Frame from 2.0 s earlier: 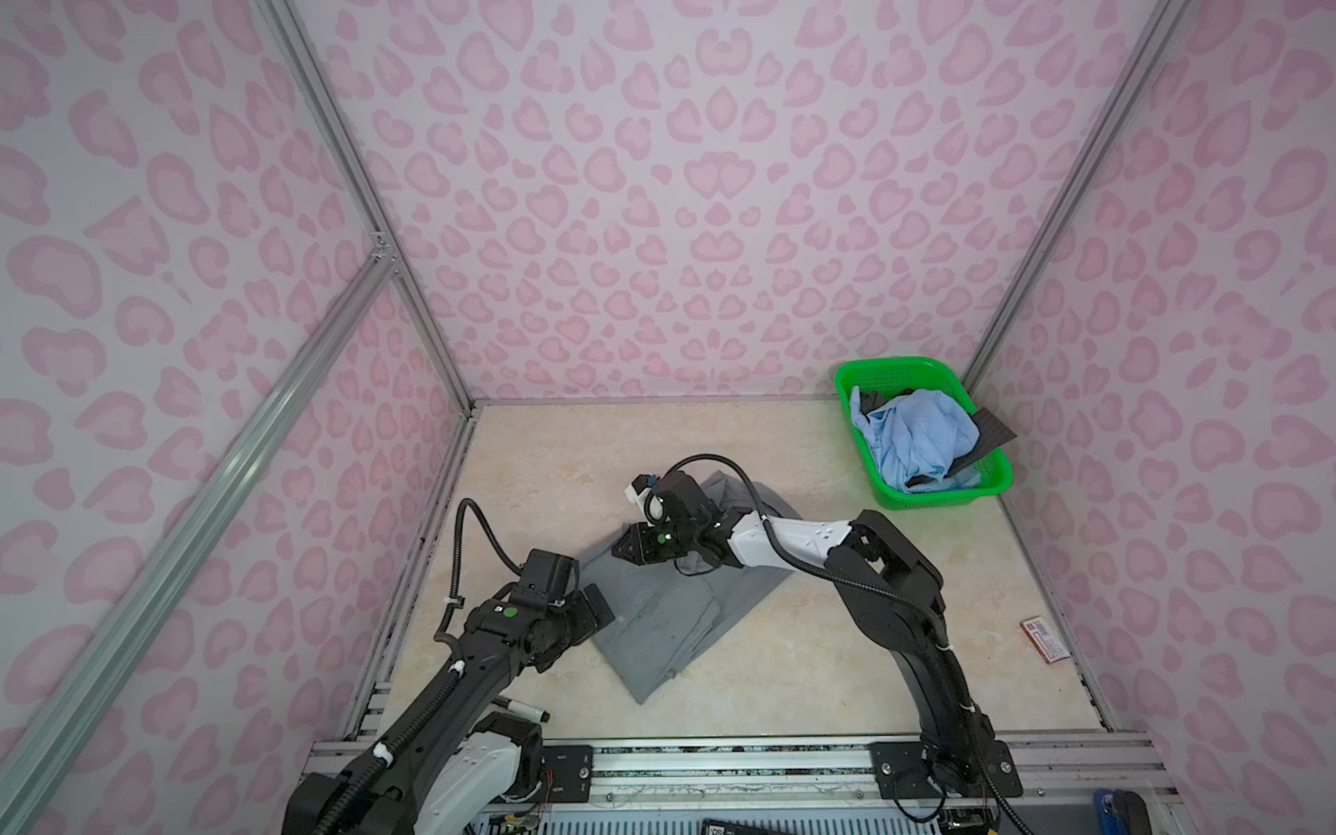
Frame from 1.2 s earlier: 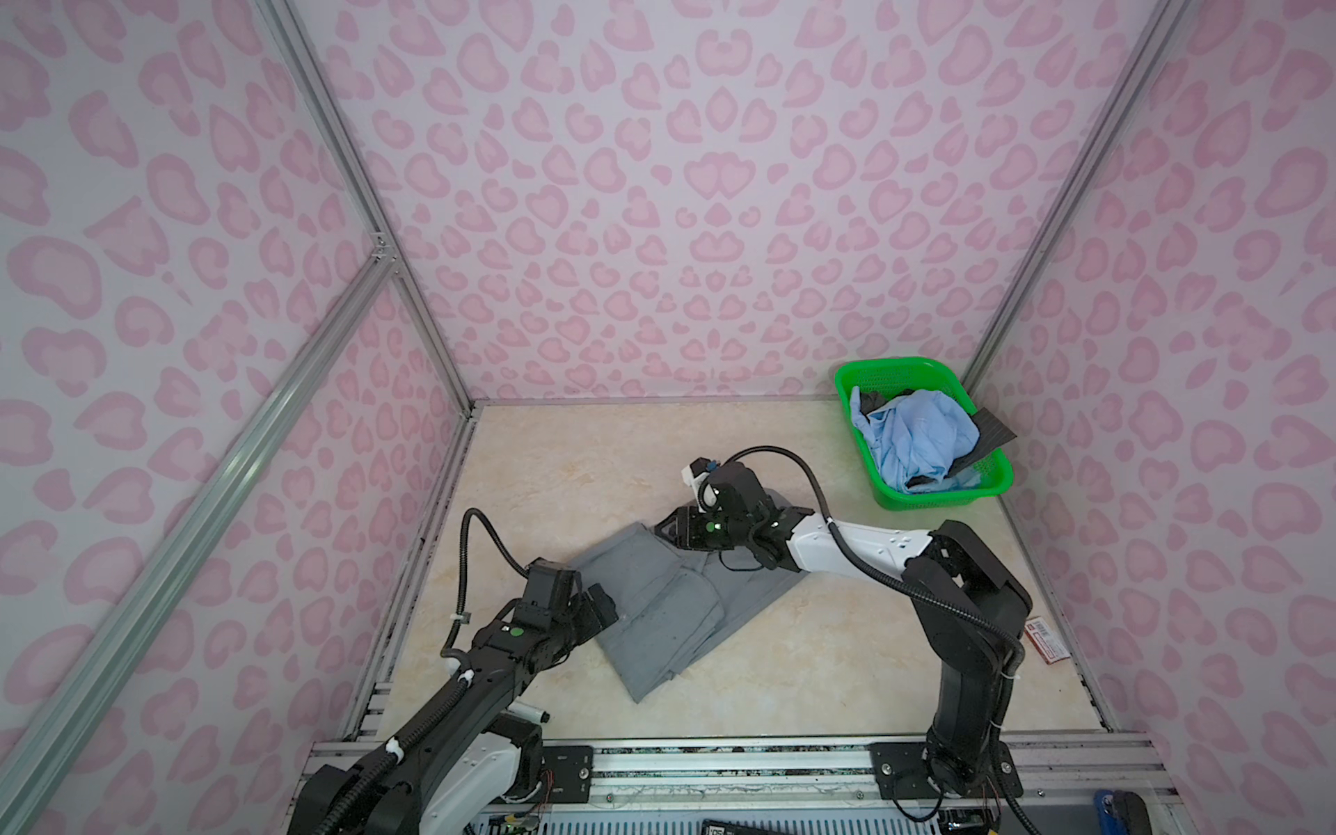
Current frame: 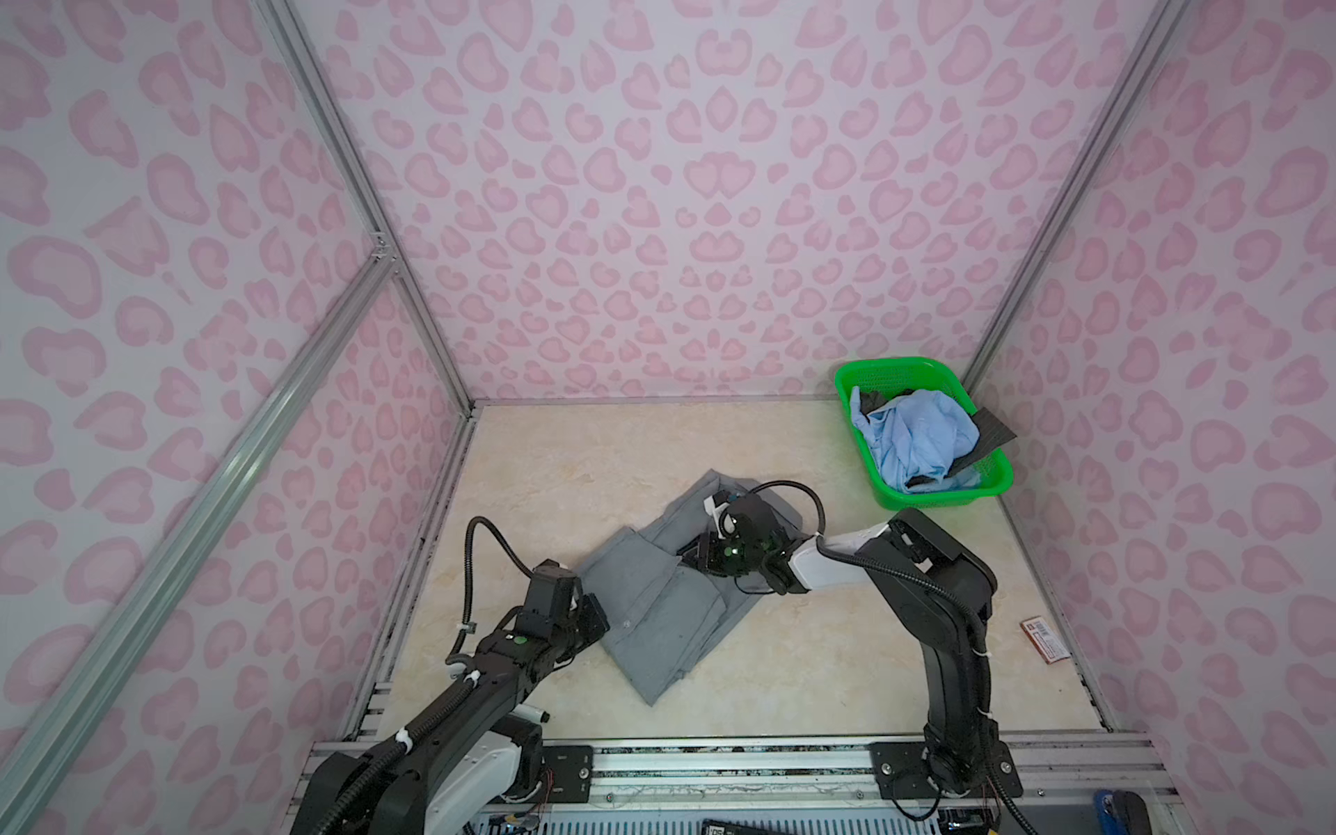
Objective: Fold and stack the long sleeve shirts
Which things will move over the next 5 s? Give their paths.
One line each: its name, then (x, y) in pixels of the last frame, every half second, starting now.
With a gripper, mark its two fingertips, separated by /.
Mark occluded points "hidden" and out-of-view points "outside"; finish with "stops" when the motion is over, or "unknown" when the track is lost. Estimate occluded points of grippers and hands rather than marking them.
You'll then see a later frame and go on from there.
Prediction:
robot's left gripper: (603, 617)/(606, 616) (606, 596)/(607, 595) (613, 553)/(614, 552) (648, 532)/(650, 531) (664, 528)/(665, 527) (667, 527)/(668, 526) (702, 518)/(703, 518) (719, 523)/(733, 519) (684, 502)/(734, 488) (660, 519)/(706, 503) (644, 512)/(687, 492)
robot's right gripper: (678, 556)/(686, 558) (676, 561)/(684, 563) (655, 569)/(663, 571) (639, 579)/(648, 580) (650, 570)/(660, 571) (709, 524)/(720, 528) (745, 537)/(755, 540) (751, 544)/(759, 548) (757, 528)/(767, 531) (717, 561)/(725, 562) (714, 568)/(723, 570)

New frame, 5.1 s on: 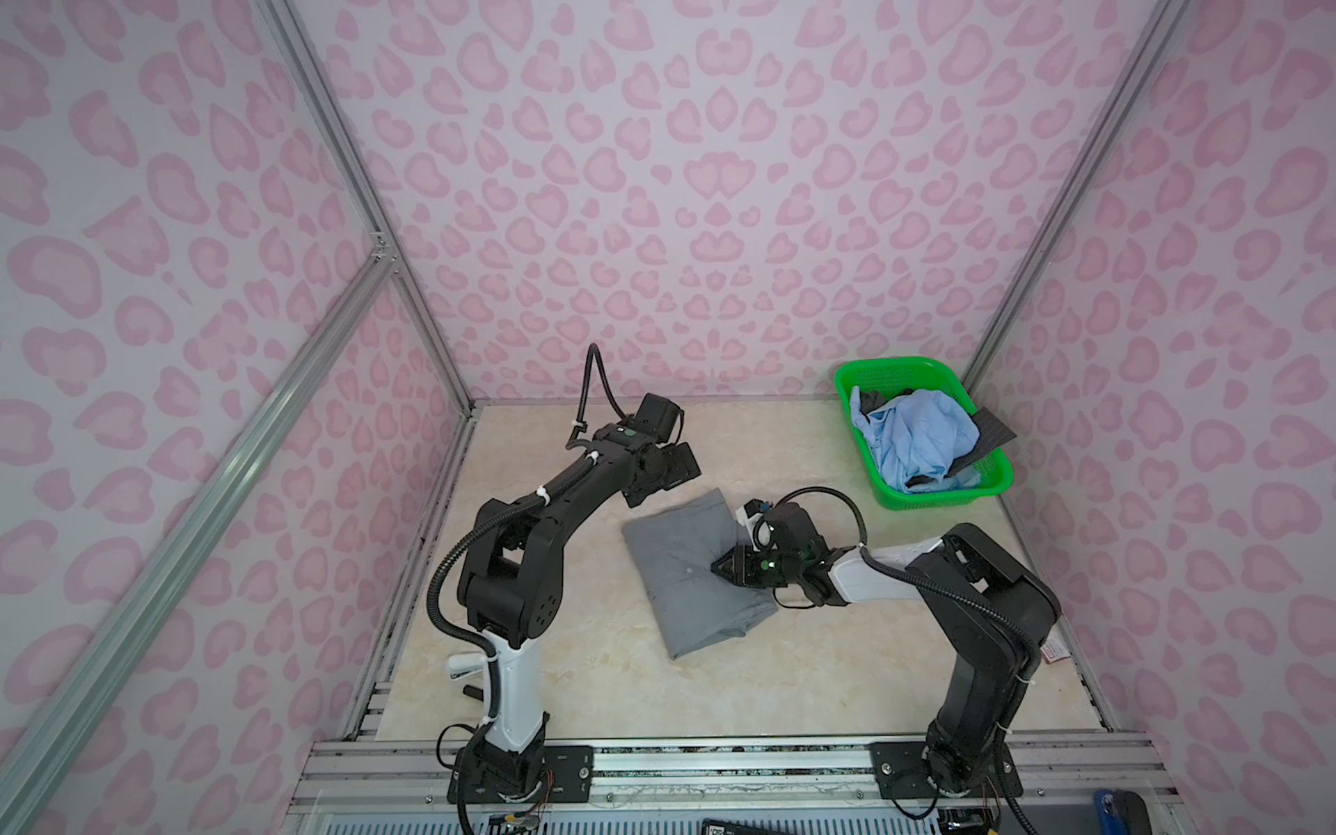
grey long sleeve shirt: (699, 572) (698, 574) (695, 584) (693, 584) (694, 585) (695, 587) (695, 584) (695, 572) (687, 568) stops
robot's left gripper: (649, 493)/(692, 472) (699, 505)/(739, 486) (677, 518)/(719, 497) (665, 556)/(707, 534) (663, 561)/(711, 542) (671, 604)/(719, 584) (641, 626)/(691, 608) (639, 604)/(688, 588) (615, 594)/(665, 583) (600, 601)/(652, 593) (605, 602)/(656, 595)
robot's right gripper: (713, 569)/(723, 570) (711, 572)/(720, 573) (710, 581)/(720, 580) (710, 625)/(719, 627) (754, 536)/(794, 540) (760, 540)/(799, 539) (727, 546)/(758, 539) (720, 553)/(738, 548) (733, 542)/(756, 540) (700, 553)/(718, 552) (692, 549)/(704, 550)

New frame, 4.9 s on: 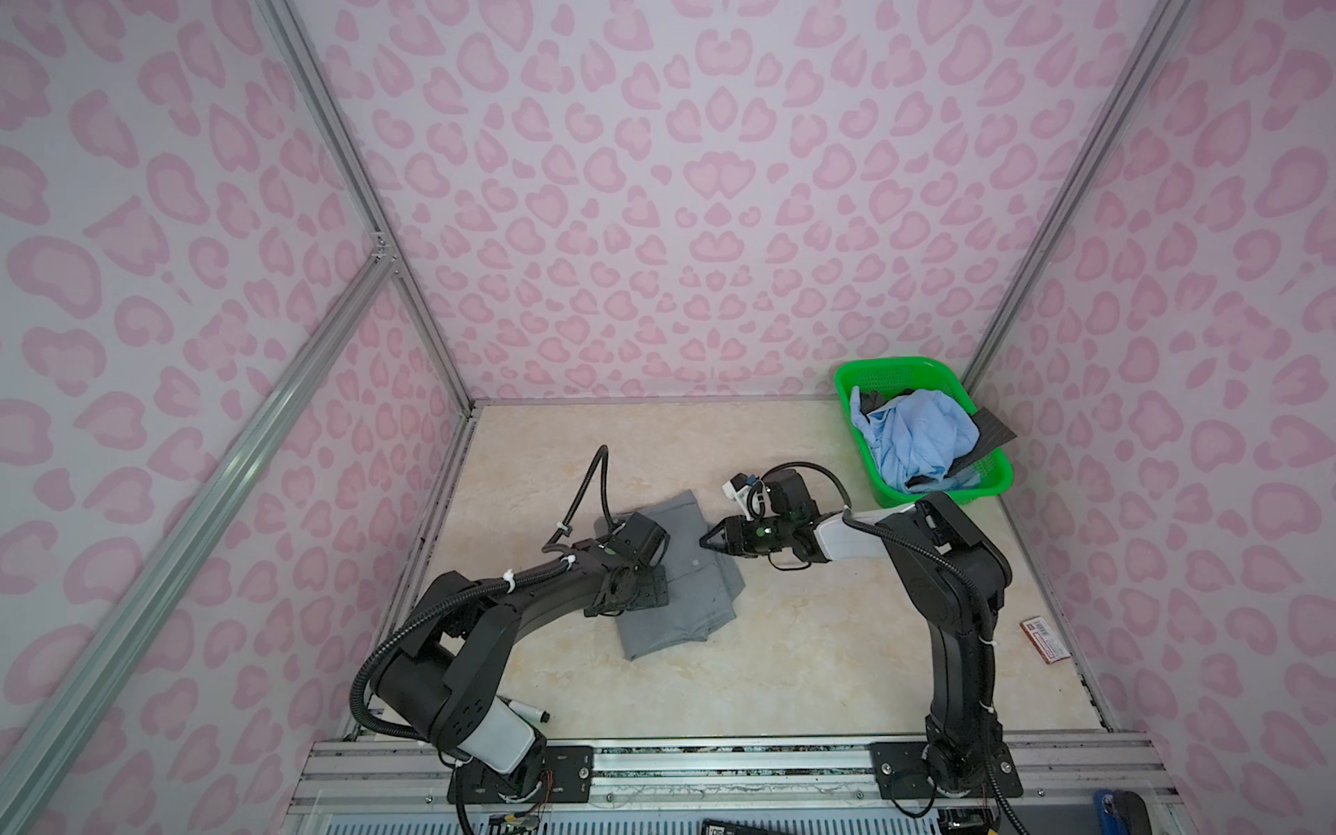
grey long sleeve shirt: (674, 574) (696, 557) (758, 558) (814, 562) (732, 572) (715, 601) (700, 603) (699, 603) (689, 604) (681, 587) (679, 570)
robot's left gripper: (605, 603)/(656, 595) (607, 601)/(659, 592) (576, 550)/(632, 532) (572, 572)/(624, 552) (548, 601)/(599, 579) (523, 615)/(575, 585) (538, 628)/(589, 598) (578, 641)/(624, 614) (611, 597)/(655, 575) (641, 526)/(679, 509) (591, 536)/(631, 510)
robot's right gripper: (699, 544)/(710, 546) (719, 543)/(720, 544) (789, 515)/(790, 515) (817, 516)/(818, 516) (703, 562)/(704, 561) (658, 611)/(675, 594) (687, 587)/(712, 575) (777, 590)/(801, 584) (751, 643)/(772, 635) (691, 670)/(712, 662) (655, 638)/(675, 629)

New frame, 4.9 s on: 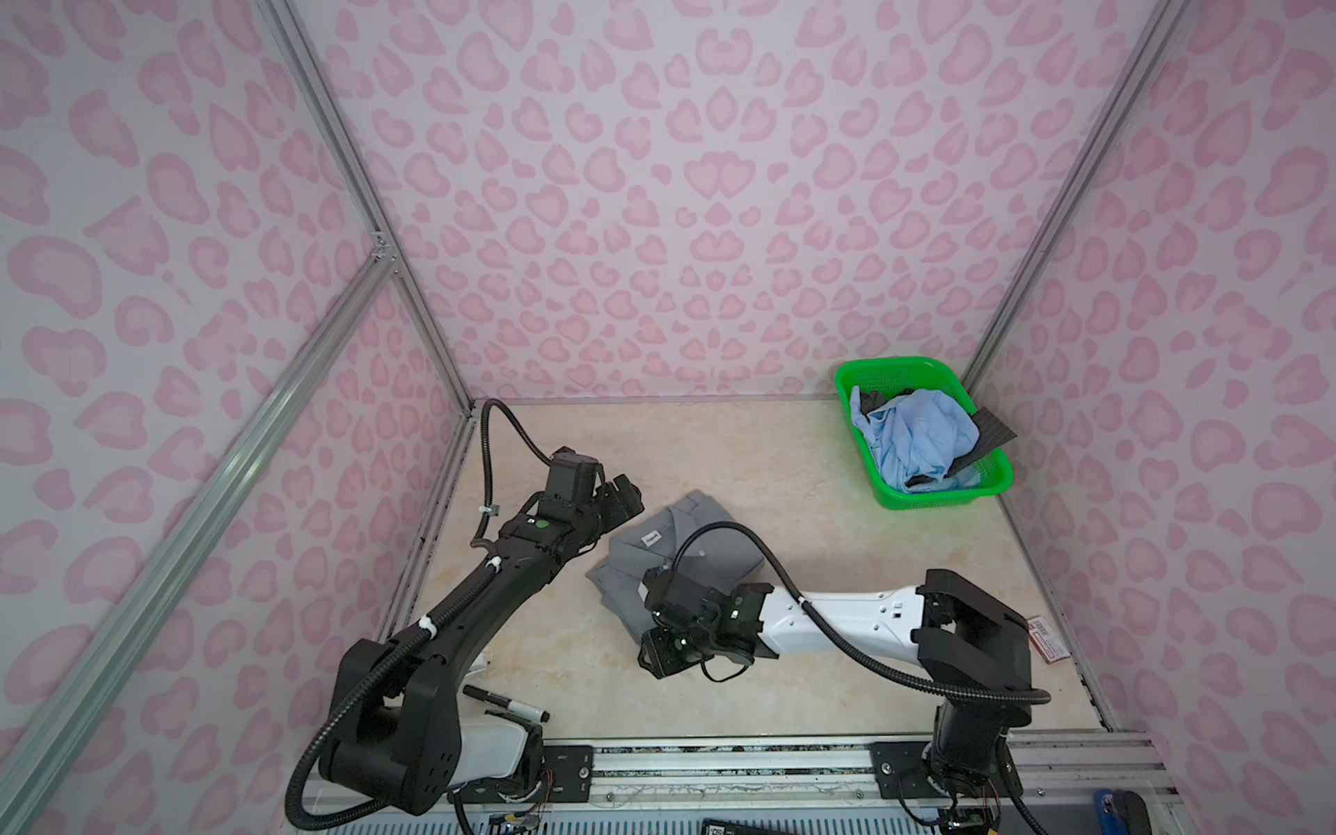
grey long sleeve shirt: (678, 570) (682, 570) (660, 580) (630, 603) (627, 598) (589, 578) (523, 550) (509, 543) stops
robot's left gripper: (599, 516)/(638, 492) (591, 598)/(632, 572) (581, 616)/(621, 590) (569, 598)/(611, 574) (588, 638)/(631, 614) (565, 563)/(612, 535) (495, 570)/(550, 541) (470, 572)/(526, 538) (478, 570)/(532, 540) (487, 553)/(540, 534) (496, 529)/(548, 516)
robot's right gripper: (642, 660)/(662, 652) (737, 555)/(755, 551) (710, 583)/(718, 581) (683, 602)/(695, 600) (681, 606)/(693, 603) (635, 600)/(645, 599) (549, 579)/(561, 579) (558, 566)/(579, 561) (707, 472)/(758, 458) (878, 517)/(933, 523) (906, 516)/(960, 530)

